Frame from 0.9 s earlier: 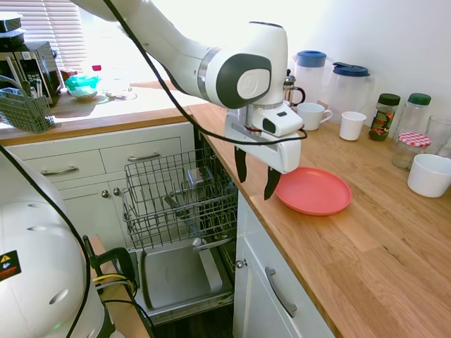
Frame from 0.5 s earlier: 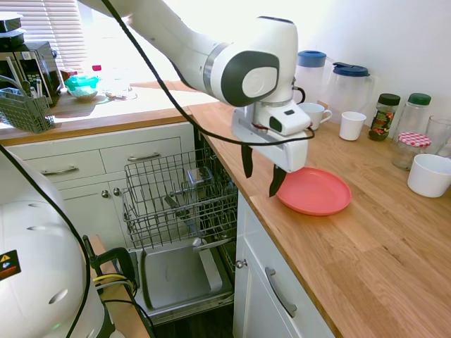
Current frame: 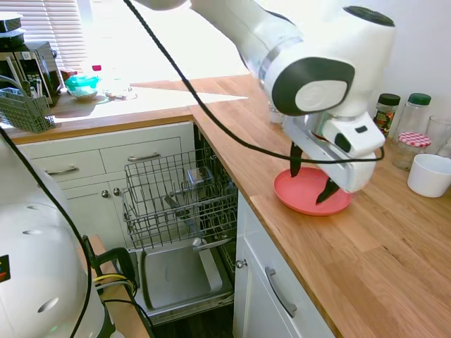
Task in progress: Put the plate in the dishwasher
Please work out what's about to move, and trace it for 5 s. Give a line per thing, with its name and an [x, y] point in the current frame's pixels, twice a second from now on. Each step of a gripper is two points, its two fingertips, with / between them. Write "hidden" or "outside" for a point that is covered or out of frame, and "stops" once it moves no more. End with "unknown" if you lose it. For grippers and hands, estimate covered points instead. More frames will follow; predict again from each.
red plate: [313, 191] [313, 191] [311, 189] [309, 187] [305, 184] [300, 172] [237, 129] [205, 128] [188, 144] [172, 160] [176, 174]
robot gripper: [293, 177]/[316, 204] [314, 189]/[336, 219] [317, 194]/[332, 216] [318, 198]/[327, 212] [322, 200]/[324, 207] [321, 187]/[322, 192] [260, 129]/[262, 135] [222, 118]/[223, 124] [197, 128]/[196, 132] [174, 138]/[172, 141] [178, 154]/[175, 157]

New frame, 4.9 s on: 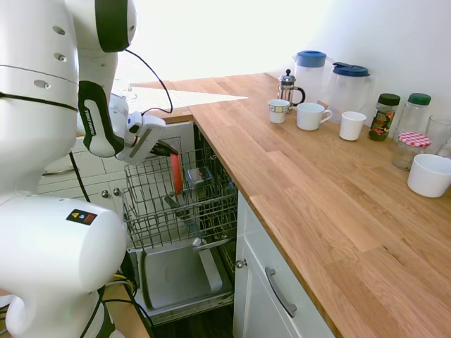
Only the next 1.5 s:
red plate: [177, 173] [173, 180] [170, 181] [167, 183]
robot gripper: [178, 153]/[175, 156] [173, 163]/[170, 166] [170, 163]/[165, 165] [166, 162]/[160, 164]

